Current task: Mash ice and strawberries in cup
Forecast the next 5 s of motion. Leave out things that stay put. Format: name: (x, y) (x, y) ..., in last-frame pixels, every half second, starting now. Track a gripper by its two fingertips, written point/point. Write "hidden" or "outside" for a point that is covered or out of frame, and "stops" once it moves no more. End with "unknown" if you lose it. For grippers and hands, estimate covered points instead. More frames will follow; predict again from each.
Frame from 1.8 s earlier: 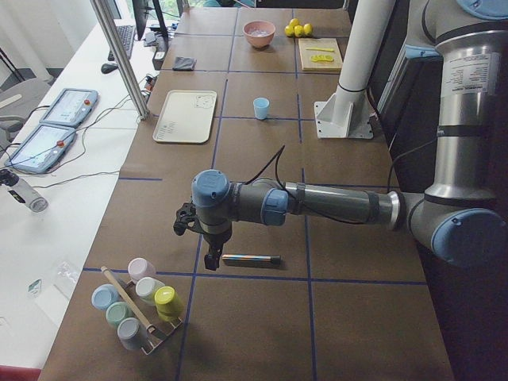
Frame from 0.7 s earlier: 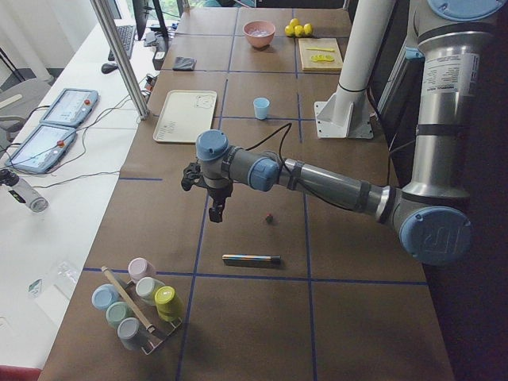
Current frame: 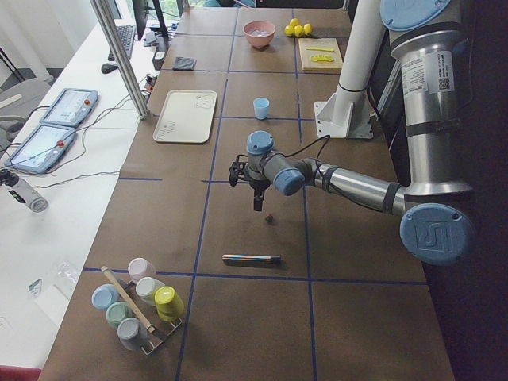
robot's left gripper: (258, 210)/(261, 190) (260, 220)/(263, 200) (267, 223)/(270, 203) (270, 223)/(272, 204) (270, 225)/(272, 208) (271, 222)/(272, 214) (268, 207)/(269, 200) (256, 181)/(258, 174) (248, 141)/(249, 135) (257, 113)/(257, 108) (260, 103)/(260, 98)

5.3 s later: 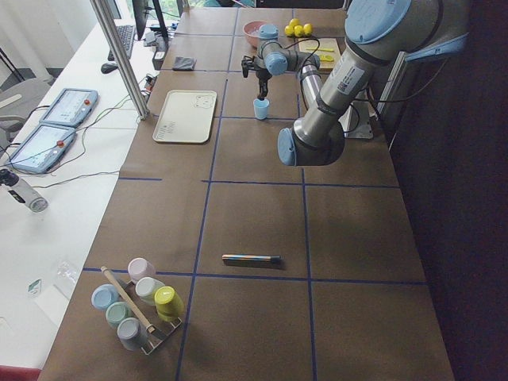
steel muddler with black tip: (252, 259) (252, 259) (252, 259) (252, 259) (252, 259) (252, 259) (252, 259) (252, 259) (252, 259) (250, 256) (240, 234)
robot's left gripper: (263, 101)/(262, 96) (263, 102)/(263, 97) (264, 104)/(263, 94) (258, 122)/(259, 108) (234, 164)/(240, 148) (227, 222)/(236, 201) (227, 265)/(234, 242) (231, 278)/(234, 254) (235, 270)/(237, 247) (236, 266)/(237, 251) (233, 255)/(234, 248)

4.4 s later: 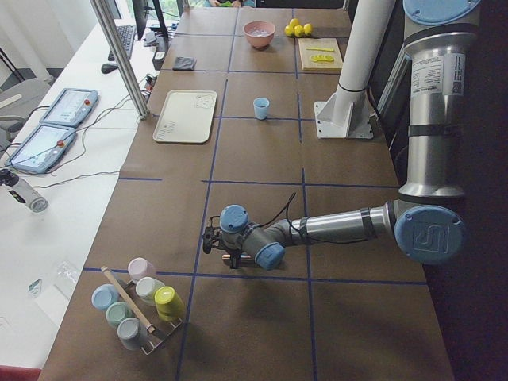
steel muddler with black tip: (252, 259) (241, 236) (231, 214) (223, 186) (216, 152) hidden hidden hidden hidden (255, 80) (257, 84)
robot's left gripper: (236, 267)/(238, 249) (234, 257)/(235, 250) (222, 227)/(224, 220) (209, 179)/(213, 173) (202, 144)/(208, 139) (208, 103)/(214, 100) (228, 72)/(234, 70) (250, 55)/(256, 53) (253, 64)/(259, 62) (250, 70)/(256, 68) (252, 73)/(257, 71)

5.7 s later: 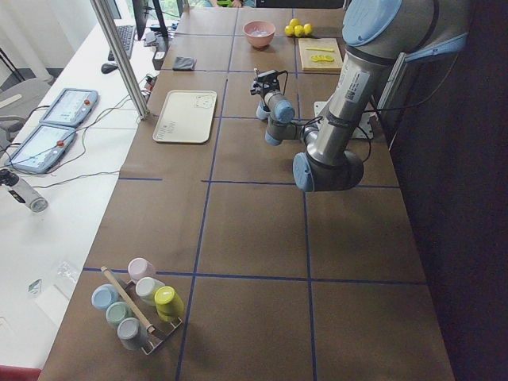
steel muddler with black tip: (260, 90) (260, 82) (259, 75) (254, 78) (249, 86) (252, 111) (253, 140) (251, 176) (249, 212) (250, 240) (250, 248)
robot's left gripper: (256, 80)/(261, 78) (256, 74)/(261, 72) (253, 63)/(258, 61) (244, 64)/(249, 61) (237, 76)/(242, 74) (238, 109)/(242, 106) (235, 138)/(239, 136) (230, 173)/(232, 169) (232, 214)/(233, 208) (234, 245)/(236, 239) (234, 259)/(234, 252)

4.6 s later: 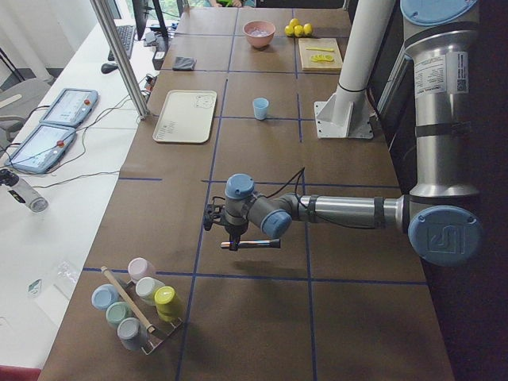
steel muddler with black tip: (251, 244) (250, 249) (250, 254) stops
robot's left gripper: (234, 249)/(235, 242) (233, 260)/(234, 253) (231, 264)/(232, 258) (235, 261)/(235, 254) (236, 262)/(238, 249) (237, 263)/(241, 241) (232, 260)/(239, 238) (223, 263)/(233, 238) (228, 275)/(235, 246) (230, 279)/(236, 249) (234, 284)/(239, 254)

